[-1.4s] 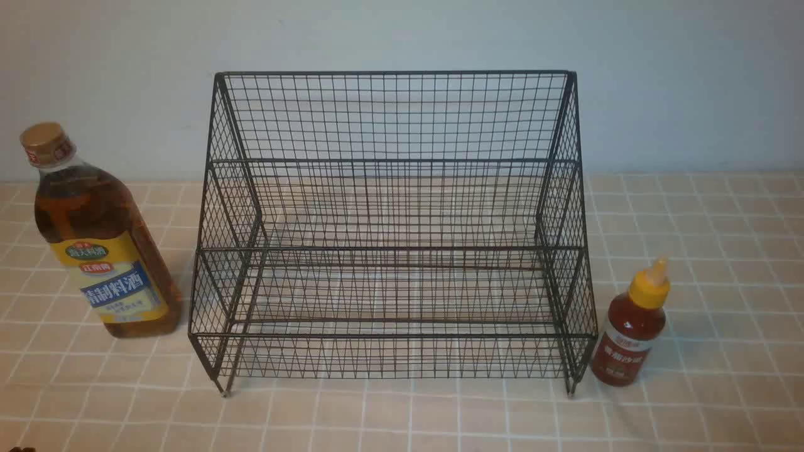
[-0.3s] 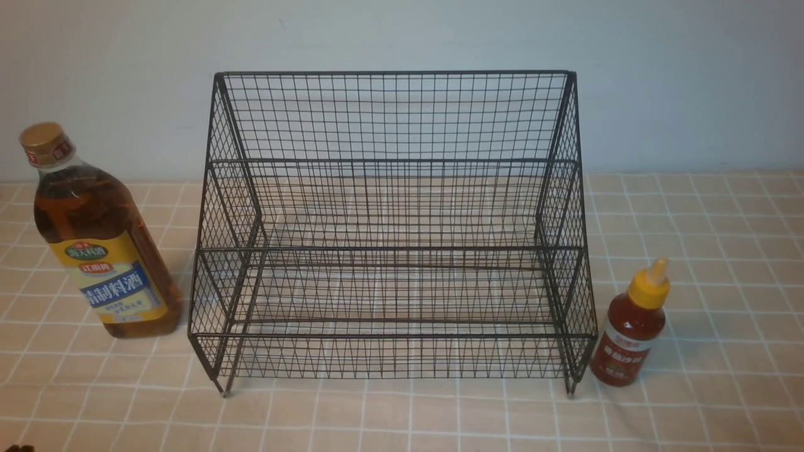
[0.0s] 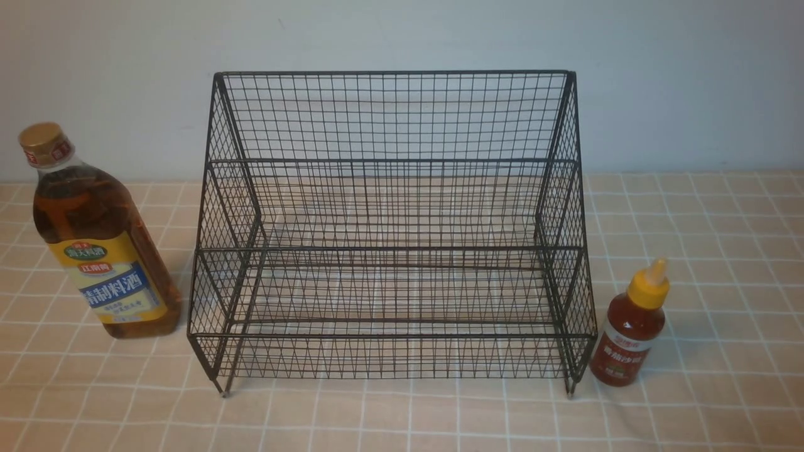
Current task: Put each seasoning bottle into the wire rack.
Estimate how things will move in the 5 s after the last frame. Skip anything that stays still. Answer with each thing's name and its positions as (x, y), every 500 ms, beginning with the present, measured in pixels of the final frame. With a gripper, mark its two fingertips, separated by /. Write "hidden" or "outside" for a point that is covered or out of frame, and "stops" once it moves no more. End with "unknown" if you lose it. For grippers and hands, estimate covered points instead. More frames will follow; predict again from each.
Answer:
large amber cooking wine bottle: (104, 239) (104, 239) (104, 239) (107, 238) (89, 197) (59, 138) (90, 138) (166, 130) (233, 135) (269, 190) (281, 205)
robot's left gripper: outside outside (1, 141)/(81, 132) (39, 136)/(107, 129) (68, 120)/(105, 118) outside outside outside outside (252, 93)/(283, 91) (248, 91)/(300, 99)

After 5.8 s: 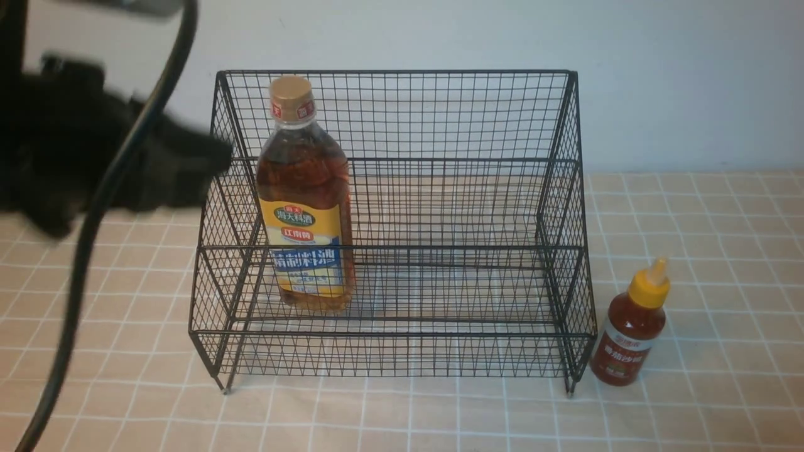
robot's left gripper: (228, 157)/(233, 158) (120, 345)/(120, 345) (57, 359)/(57, 359) (44, 439)/(44, 439) outside stops
robot's right gripper: outside outside outside outside outside outside outside outside outside (726, 322)/(750, 323) (640, 295)/(701, 295)

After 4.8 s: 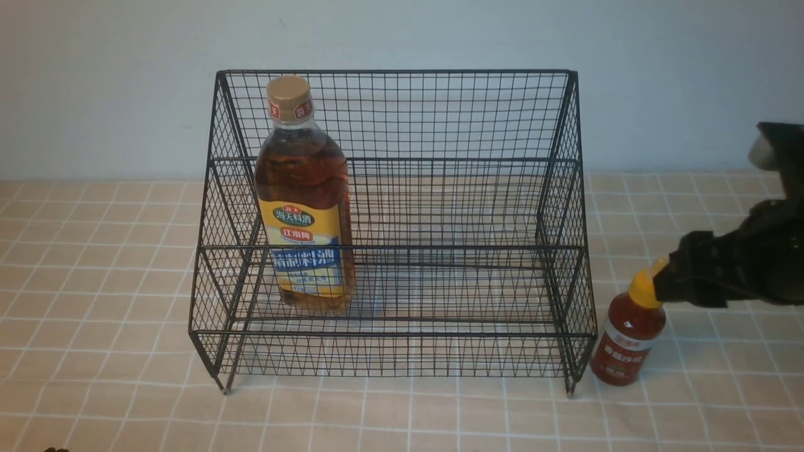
red sauce bottle with yellow cap: (631, 329) (631, 329) (626, 263) (621, 197) (582, 223) (531, 296) (529, 310) stops
robot's right gripper: (663, 293)/(718, 293) (622, 290)/(680, 290) (630, 298)/(659, 296) (679, 101)/(712, 97) (521, 171)/(550, 162) (504, 268)/(532, 258) (507, 300)/(552, 285) (611, 113)/(656, 108) outside outside outside

